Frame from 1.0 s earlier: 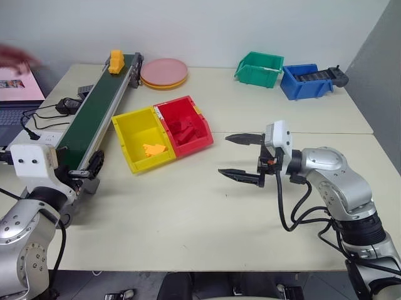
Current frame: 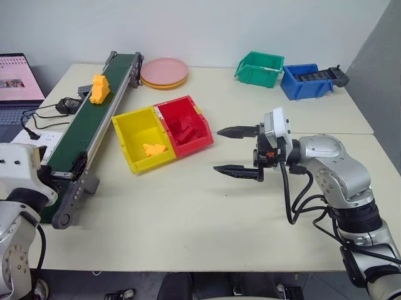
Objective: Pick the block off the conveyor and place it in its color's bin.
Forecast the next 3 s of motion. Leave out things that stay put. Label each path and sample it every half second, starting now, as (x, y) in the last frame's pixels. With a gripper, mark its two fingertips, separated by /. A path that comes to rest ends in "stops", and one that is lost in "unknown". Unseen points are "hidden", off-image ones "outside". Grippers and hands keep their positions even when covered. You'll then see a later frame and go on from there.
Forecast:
yellow-orange toy block: (99, 89) (85, 111) (72, 134) (58, 157) (46, 177) (68, 155) (120, 121)
left gripper: (45, 146)/(84, 152) (42, 151)/(80, 155) (38, 156)/(74, 158) (34, 161)/(69, 161) (38, 166)/(67, 166) (58, 137)/(84, 138) (112, 106)/(135, 108)
right gripper: (217, 133)/(213, 167) (215, 138)/(212, 173) (213, 141)/(211, 177) (211, 144)/(209, 181) (210, 145)/(209, 182) (212, 143)/(212, 180) (222, 133)/(219, 169)

